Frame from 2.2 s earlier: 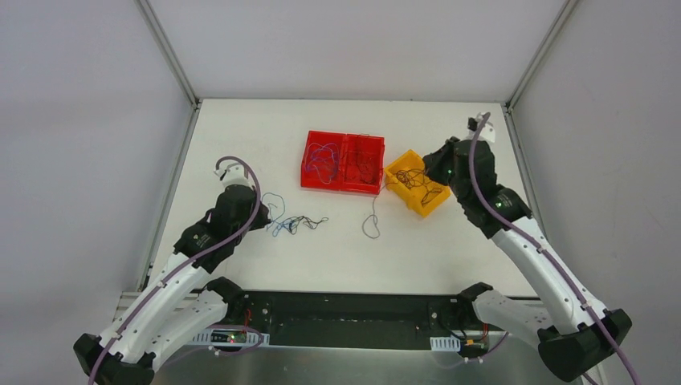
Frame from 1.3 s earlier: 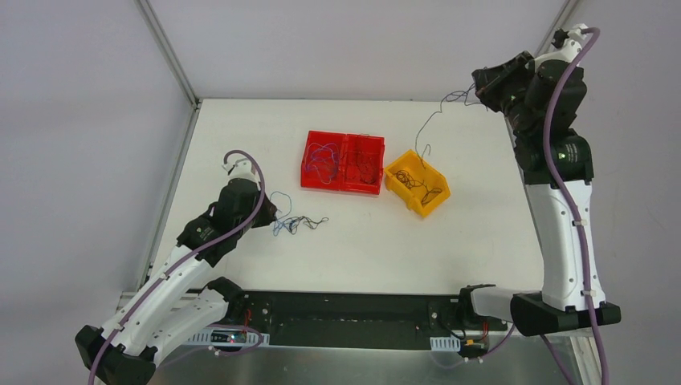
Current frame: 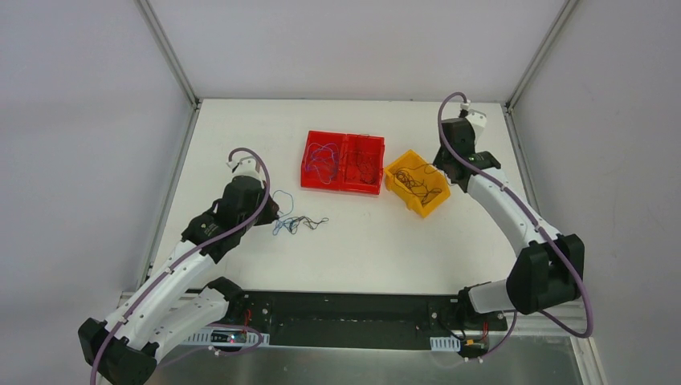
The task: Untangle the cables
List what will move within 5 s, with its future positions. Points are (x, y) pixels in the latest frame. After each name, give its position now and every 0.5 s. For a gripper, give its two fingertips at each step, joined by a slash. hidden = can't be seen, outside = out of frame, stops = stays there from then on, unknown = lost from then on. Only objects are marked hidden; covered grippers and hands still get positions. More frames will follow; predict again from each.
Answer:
blue cable: (284, 215) (284, 215) (284, 215) (285, 215) (295, 216) (327, 220) (346, 223) (328, 217) (327, 216) (323, 216) (319, 214)
black cable: (303, 223) (303, 223) (303, 223) (303, 223) (310, 225) (338, 239) (356, 253) (336, 244) (338, 246) (338, 246) (347, 240)
robot's left gripper: (278, 205)/(278, 205) (276, 205)/(276, 205) (276, 205)/(276, 205) (276, 206)/(276, 206) (289, 212)/(289, 212) (324, 213)/(324, 213) (335, 203)/(335, 203) (324, 209)/(324, 209) (323, 208)/(323, 208) (316, 207)/(316, 207) (308, 205)/(308, 205)
robot's right gripper: (447, 159)/(447, 159) (468, 159)/(468, 159) (431, 169)/(431, 169) (409, 183)/(409, 183) (407, 164)/(421, 170) (403, 176)/(423, 182) (402, 189)/(422, 194) (379, 215)/(397, 216) (348, 238)/(364, 236) (334, 245)/(352, 240) (356, 241)/(356, 241)

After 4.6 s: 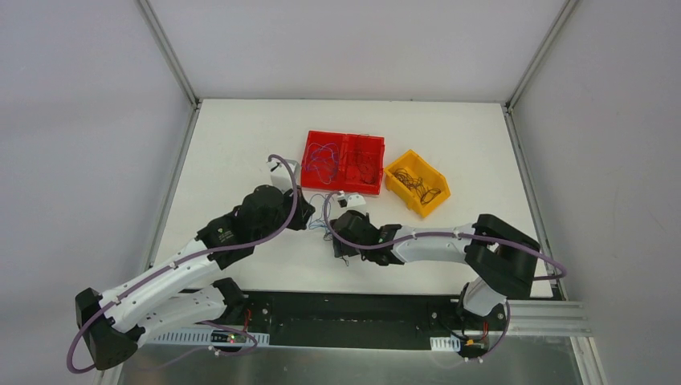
blue cable: (321, 216) (318, 214) (324, 206) (301, 204) (277, 201) (271, 201) (280, 202) (289, 203) (301, 177) (316, 145) (322, 145)
black cable: (338, 246) (350, 237) (399, 212) (415, 211) (430, 211) (423, 202) (398, 186) (374, 170) (367, 165) stops
robot's left gripper: (314, 207)/(314, 207) (300, 202)/(300, 202) (278, 204)/(278, 204) (280, 205)/(280, 205) (256, 207)/(256, 207) (235, 213)/(235, 213) (251, 210)/(251, 210) (276, 199)/(276, 199) (291, 158)/(291, 158) (309, 129)/(309, 129) (319, 127)/(319, 127)
robot's right gripper: (334, 245)/(352, 240) (367, 239)/(367, 239) (413, 219)/(413, 219) (397, 228)/(397, 228) (423, 216)/(423, 216) (425, 208)/(425, 208) (379, 167)/(379, 167) (362, 151)/(362, 151) (358, 152)/(372, 156) (376, 131)/(391, 136) (396, 136)/(413, 141)

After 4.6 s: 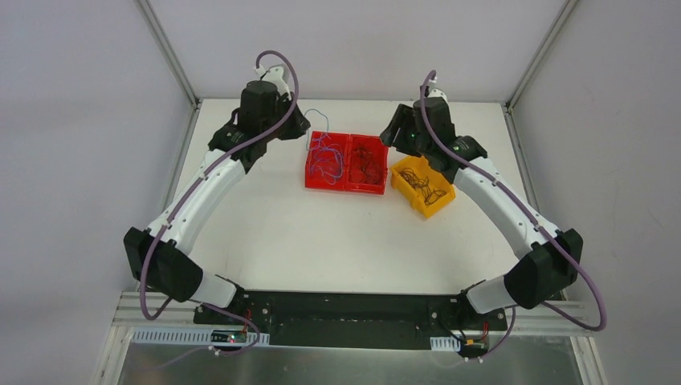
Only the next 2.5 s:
blue cable: (320, 136) (323, 149) (325, 162) stops
robot's left gripper: (310, 122)/(310, 122) (326, 140)/(326, 140) (330, 162)/(330, 162) (319, 156)/(335, 155) (287, 168)/(317, 164) (267, 196)/(293, 186)
robot's right gripper: (382, 135)/(398, 141) (399, 141)/(416, 147) (405, 156)/(422, 162) (410, 160)/(431, 168) (422, 167)/(452, 176) (443, 195)/(471, 207)

